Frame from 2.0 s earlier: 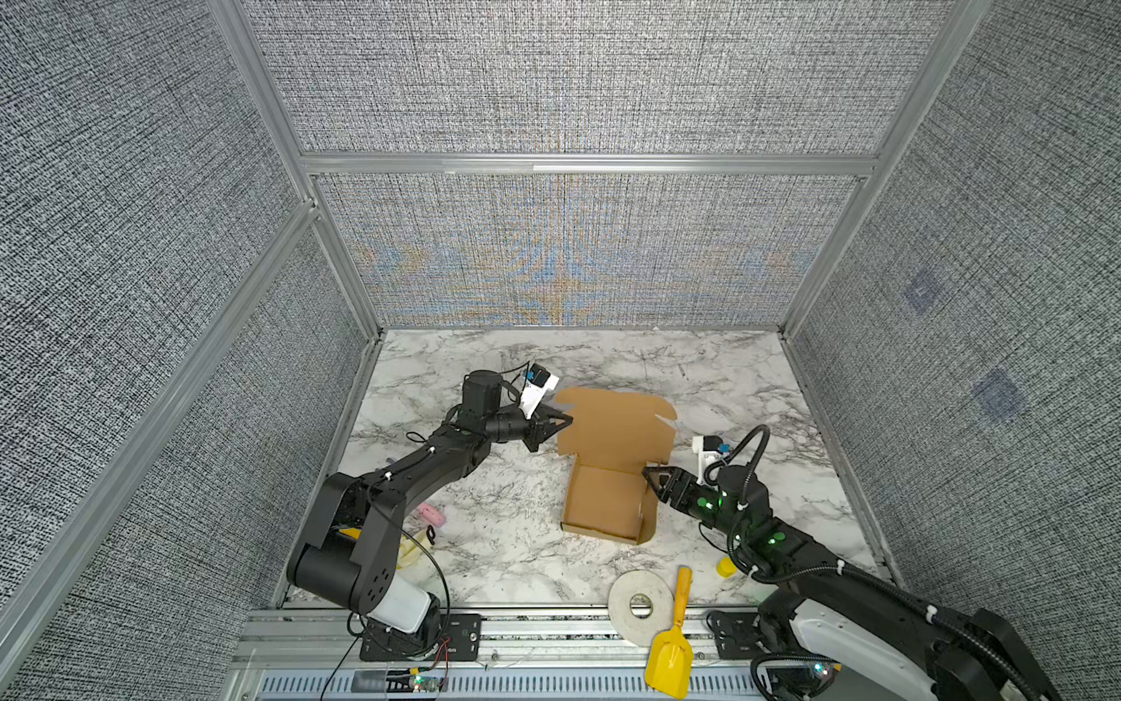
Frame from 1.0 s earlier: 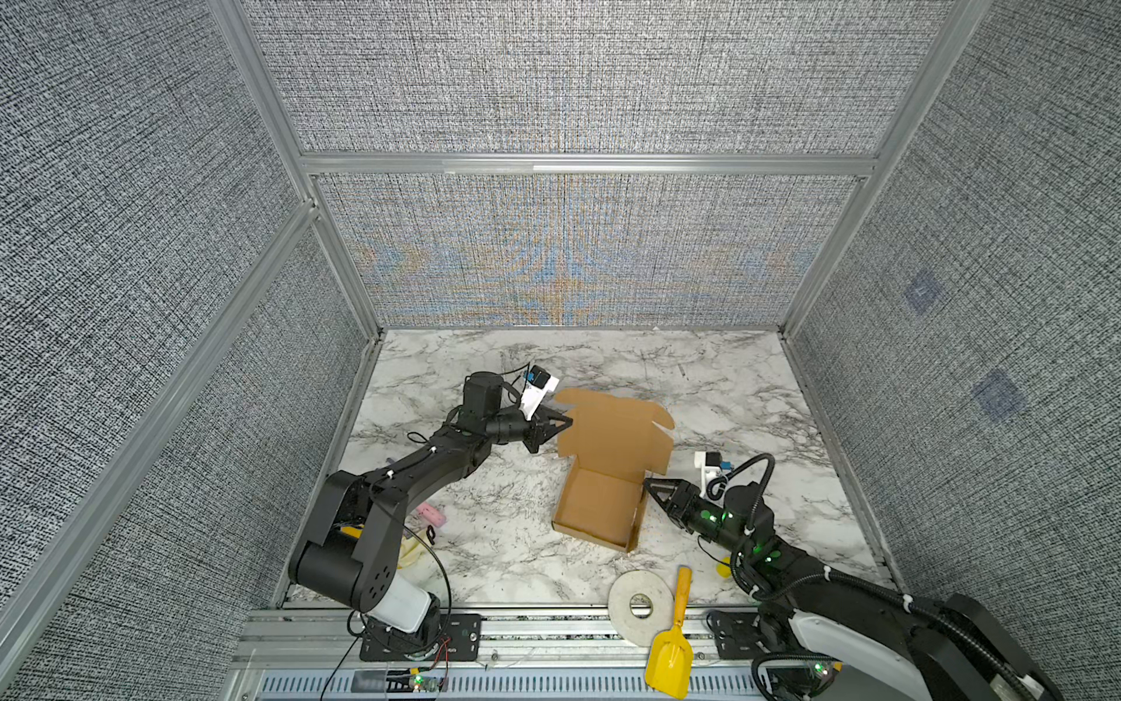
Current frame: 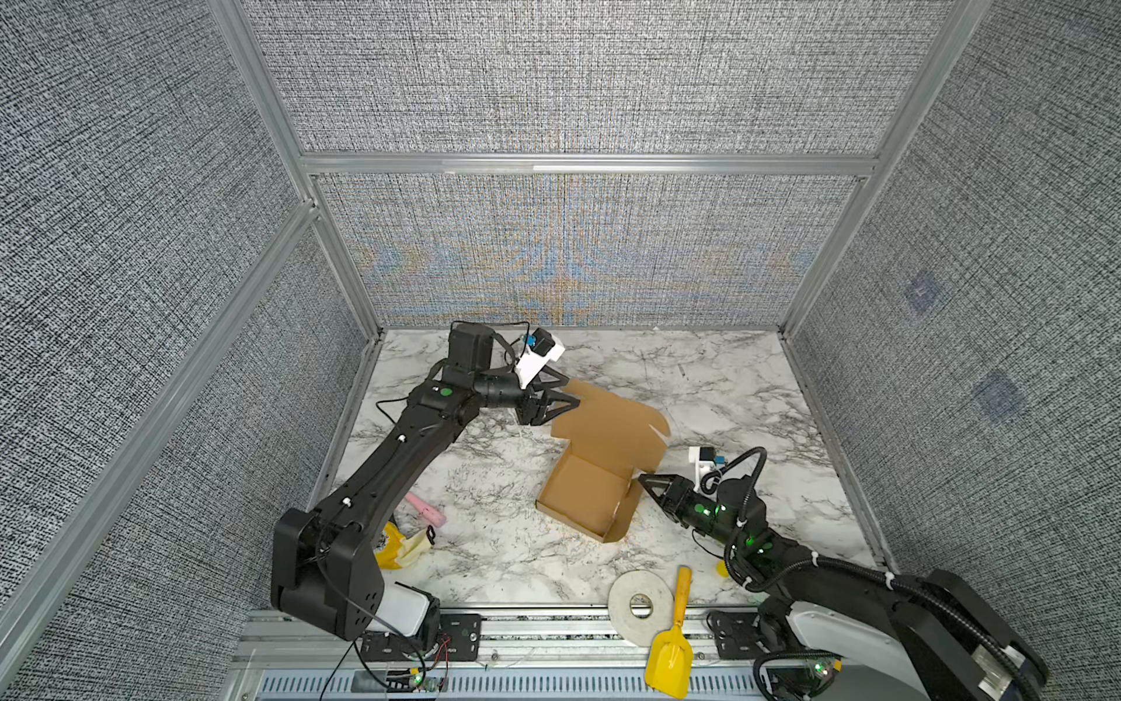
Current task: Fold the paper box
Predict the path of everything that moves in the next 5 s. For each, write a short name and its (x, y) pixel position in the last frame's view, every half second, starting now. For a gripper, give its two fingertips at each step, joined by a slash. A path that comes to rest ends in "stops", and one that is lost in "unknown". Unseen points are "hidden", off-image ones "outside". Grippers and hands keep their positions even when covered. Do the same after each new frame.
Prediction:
brown cardboard box: (603, 459) (601, 459) (592, 454) (592, 452) (590, 449) (592, 436) (592, 436) (590, 435) (587, 430) (583, 425) (580, 421)
robot's left gripper: (567, 381)/(577, 402) (588, 444)/(594, 461) (611, 491)/(619, 504) (621, 505)/(628, 519) (622, 503)/(626, 511) (612, 495)/(612, 496) (619, 488)/(626, 499) (597, 460)/(627, 496) (582, 470)/(612, 504) (594, 480)/(615, 506) (603, 488)/(611, 498)
robot's right gripper: (640, 478)/(645, 484) (635, 476)/(640, 482) (629, 472)/(635, 478) (627, 471)/(633, 477) (627, 471)/(633, 477) (627, 467)/(633, 474) (623, 464)/(629, 470) (621, 462)/(627, 469) stops

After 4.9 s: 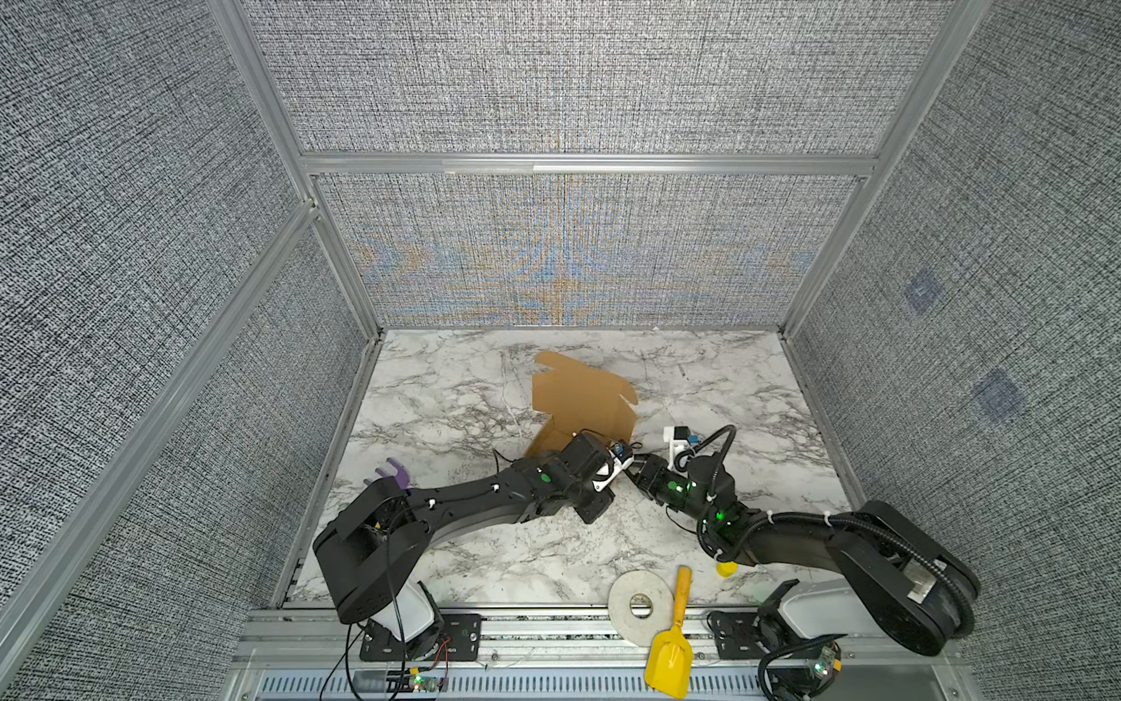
brown cardboard box: (580, 421) (599, 417) (604, 407) (602, 403) (606, 405) (605, 406) (607, 408) (611, 408) (614, 409) stops
robot's left gripper: (600, 486)/(611, 499) (605, 490)/(606, 491) (601, 475)/(601, 476) (601, 466)/(601, 466) (604, 470)/(605, 471) (603, 473)/(603, 473) (604, 475)/(605, 476) (606, 477)/(606, 478) (605, 481)/(606, 482) (603, 480)/(604, 480) (597, 474)/(597, 474)
robot's right gripper: (617, 457)/(622, 464) (618, 454)/(624, 460) (631, 456)/(636, 462) (654, 472)/(664, 481) (647, 422)/(666, 423) (648, 421)/(664, 417) (644, 424)/(662, 417) (641, 418)/(652, 414) (655, 416)/(657, 415) stops

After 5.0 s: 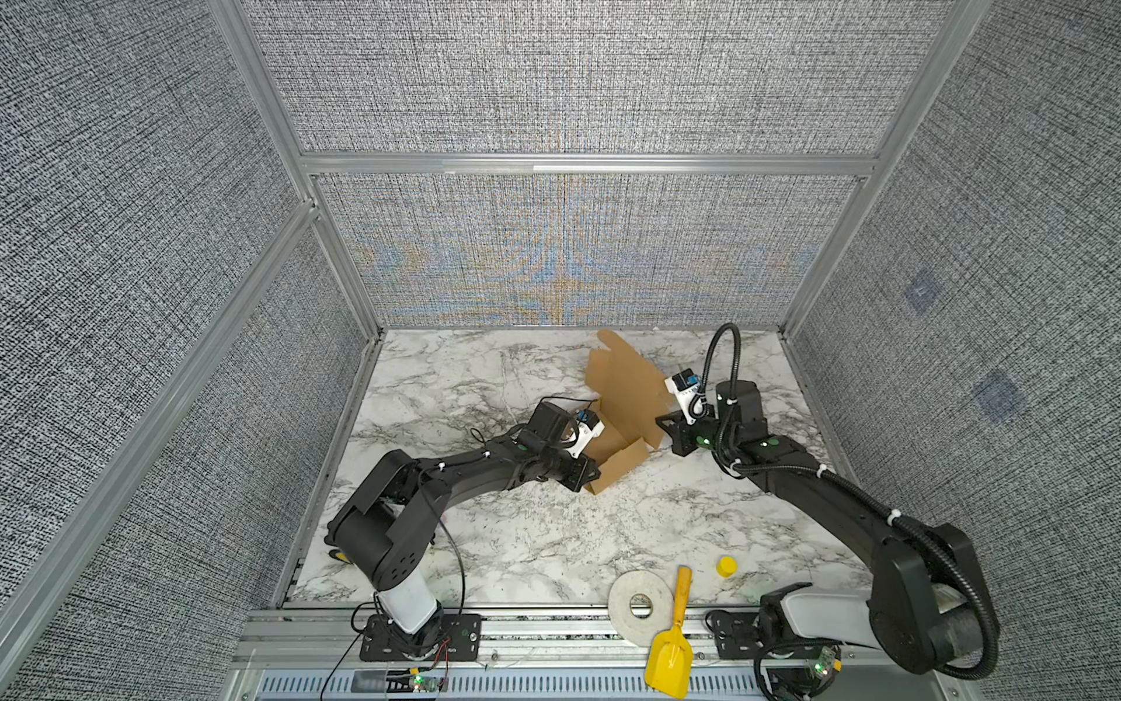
brown cardboard box: (622, 410) (623, 410) (625, 411) (623, 410) (622, 408) (623, 407) (622, 405) (609, 408) (606, 418) (613, 429) (618, 435)
robot's left gripper: (597, 474)/(597, 474) (593, 460)/(594, 460) (584, 462)/(584, 462) (585, 460)/(586, 460) (586, 460)/(587, 461) (589, 461)/(589, 462) (586, 460)/(592, 462) (567, 427)/(587, 435) (540, 431)/(564, 438) (518, 404)/(542, 411) (507, 404)/(531, 410)
robot's right gripper: (657, 420)/(657, 420) (661, 420)/(661, 420) (661, 425)/(661, 425) (669, 428)/(690, 421) (635, 470)/(658, 477) (610, 445)/(628, 456) (605, 449)/(622, 460) (609, 453)/(625, 463) (615, 463)/(624, 465) (641, 471)/(642, 471) (648, 476)/(660, 475)

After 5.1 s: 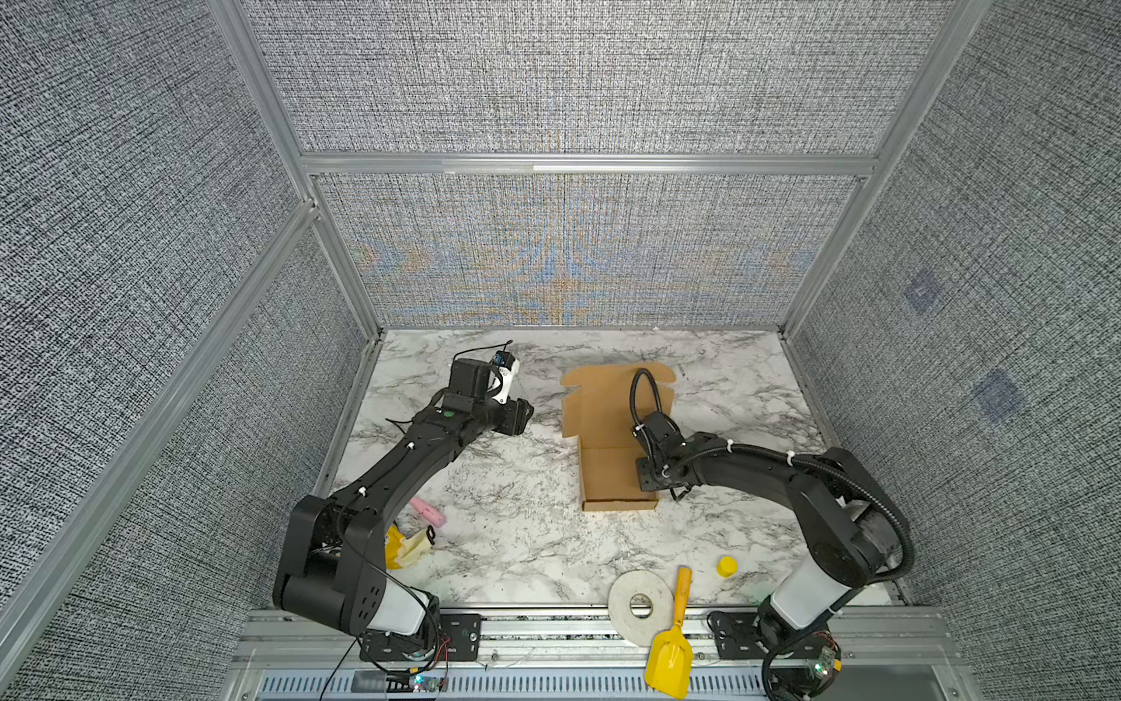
brown cardboard box: (618, 435) (614, 433) (614, 431) (619, 422) (621, 421) (622, 421) (617, 414) stops
robot's right gripper: (647, 477)/(661, 475) (641, 464)/(657, 462) (642, 454)/(656, 454) (648, 455)/(649, 454) (641, 444)/(661, 443) (640, 443)/(659, 443) (639, 427)/(639, 427) (637, 427)/(654, 427) (679, 458)/(709, 463) (712, 517)/(741, 532) (713, 545)/(739, 561)

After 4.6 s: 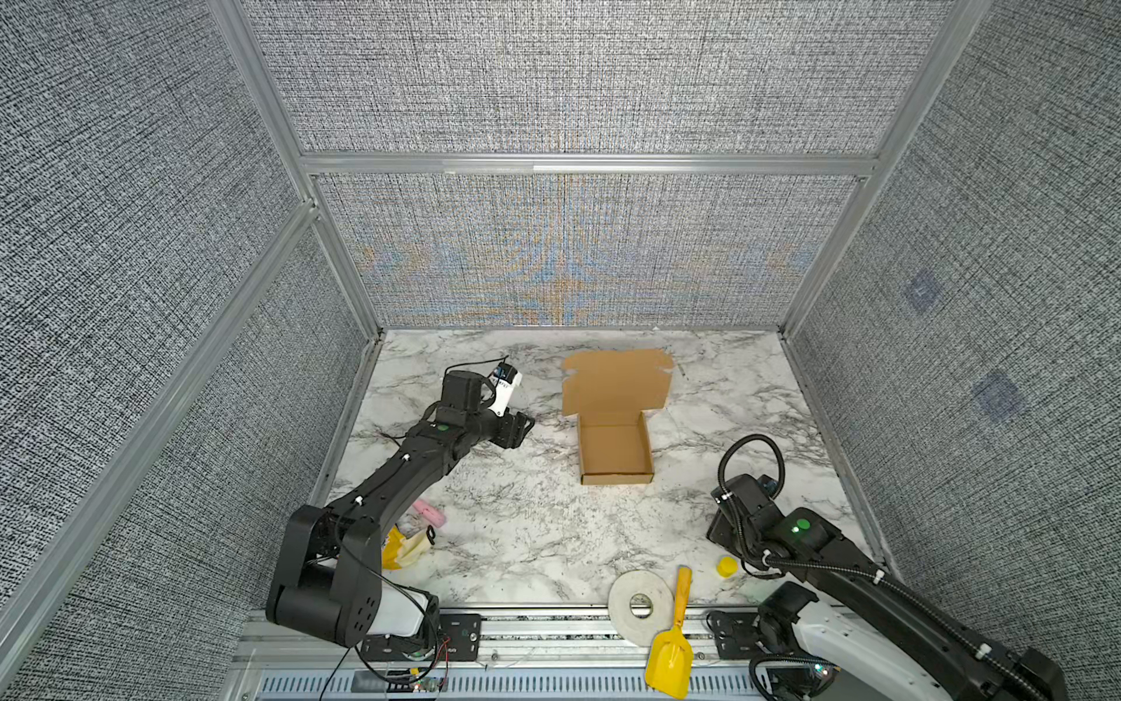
small yellow cylinder: (727, 566) (723, 564) (719, 562) (716, 560) (713, 558) (710, 556) (704, 552) hidden hidden hidden hidden
robot's right gripper: (714, 526)/(742, 543) (715, 548)/(740, 563) (718, 557)/(735, 568) (709, 542)/(725, 551) (677, 487)/(693, 493) (700, 534)/(725, 545) (699, 545)/(715, 552) (688, 518)/(702, 523) (638, 445)/(651, 448) (618, 430)/(631, 431) (621, 423)/(642, 425)

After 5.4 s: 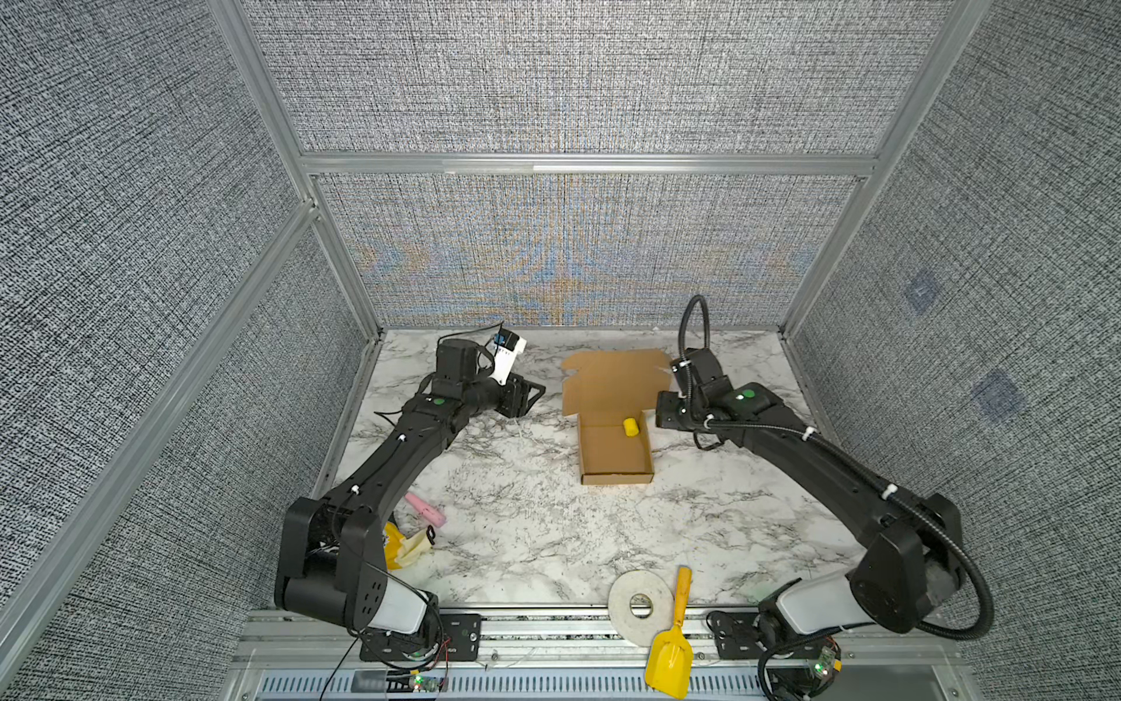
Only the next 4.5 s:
brown cardboard box: (615, 414) (615, 414) (615, 414) (614, 416) (610, 421) (607, 426) (603, 430) (598, 434) (592, 438) (588, 442)
small yellow cylinder: (631, 426) (626, 427) (620, 428) (615, 430) (615, 436) (615, 443) (607, 444) (595, 443) (583, 442) (577, 442)
robot's left gripper: (523, 379)/(543, 389) (536, 371)/(553, 380) (556, 385)/(571, 394) (564, 381)/(573, 385) (562, 391)/(568, 394) (564, 388)/(565, 388) (566, 391)/(567, 391) stops
robot's right gripper: (660, 410)/(689, 413) (676, 380)/(705, 375) (681, 378)/(696, 375) (666, 393)/(678, 390) (678, 378)/(691, 377) (656, 390)/(667, 388) (647, 419)/(658, 416) (645, 445)/(657, 442) (638, 453)/(650, 449) (635, 463)/(648, 458)

